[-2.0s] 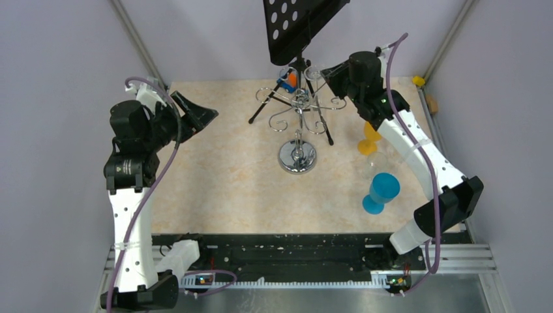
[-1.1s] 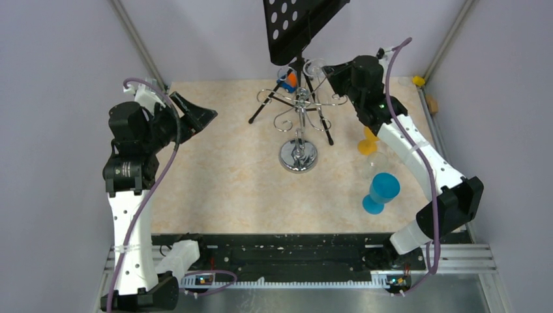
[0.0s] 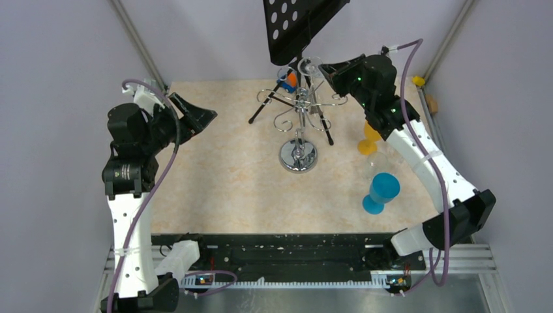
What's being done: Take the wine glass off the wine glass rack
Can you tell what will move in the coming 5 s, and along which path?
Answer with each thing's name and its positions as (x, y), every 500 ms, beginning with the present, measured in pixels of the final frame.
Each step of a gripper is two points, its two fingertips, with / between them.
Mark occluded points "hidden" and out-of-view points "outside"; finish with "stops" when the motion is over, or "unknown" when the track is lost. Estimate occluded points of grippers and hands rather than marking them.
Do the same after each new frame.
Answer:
clear wine glass flute: (310, 84) (305, 84) (318, 69) (346, 72) (371, 96) (366, 118) (361, 120) (357, 122) (354, 123) (352, 112) (326, 74)
robot's left gripper: (200, 121)/(215, 111) (200, 121)/(214, 112) (200, 121)/(214, 112) (210, 119)/(223, 109) (267, 122)/(275, 127) (325, 117)/(331, 144) (357, 103)/(361, 126) (361, 113)/(362, 121) (365, 123)/(365, 124) (362, 104)/(363, 104) (317, 50)/(317, 50)
robot's right gripper: (322, 67)/(322, 67) (313, 68)/(313, 68) (325, 55)/(325, 55) (354, 55)/(354, 55) (384, 80)/(384, 80) (378, 103)/(378, 103) (371, 107)/(371, 107) (374, 108)/(374, 108) (374, 106)/(374, 106) (389, 100)/(387, 115) (371, 101)/(371, 110)

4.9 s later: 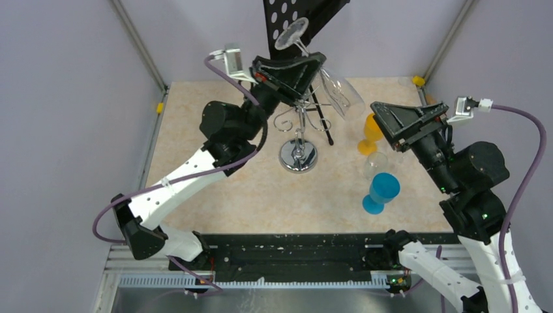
clear wine glass flute: (327, 74) (320, 68) (321, 67) (326, 68) (378, 64) (462, 86) hidden (427, 176) (414, 189) stops
robot's left gripper: (323, 54)/(323, 54) (308, 43)/(308, 43) (305, 43)/(306, 43) (314, 52)/(317, 64) (303, 67)/(314, 87) (268, 80)/(291, 92) (258, 92)/(282, 101) (238, 91)/(262, 99) (235, 92)/(261, 100) stops
robot's right gripper: (372, 102)/(374, 113) (360, 93)/(355, 93) (353, 92)/(352, 92) (360, 93)/(360, 93) (398, 78)/(398, 78) (468, 96)/(468, 96) (458, 130)/(458, 130) (428, 167)/(428, 167) (409, 184)/(409, 184) (408, 187)/(408, 187) (410, 183)/(410, 183)

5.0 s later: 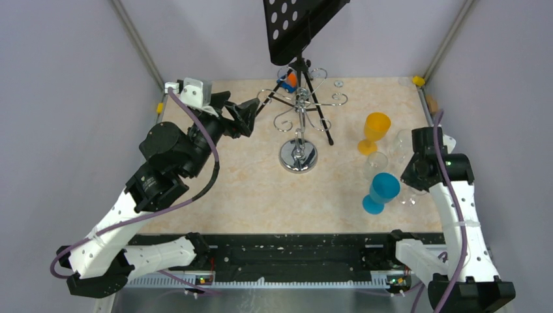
robot's left gripper: (232, 91)/(258, 99) (231, 91)/(257, 98) (230, 90)/(256, 98) (230, 90)/(257, 97) (230, 90)/(256, 97) (229, 90)/(256, 97) (211, 93)/(239, 95) (190, 113)/(221, 112) (161, 136)/(189, 128) (155, 133)/(183, 126) (154, 131)/(182, 124)
robot's right gripper: (410, 183)/(410, 183) (410, 177)/(410, 177) (409, 177)/(410, 178) (413, 180)/(414, 181) (411, 182)/(412, 182) (406, 178)/(411, 181) (416, 159)/(428, 166) (428, 117)/(444, 127) (439, 88)/(467, 105) (456, 88)/(487, 105) (473, 103)/(506, 117)

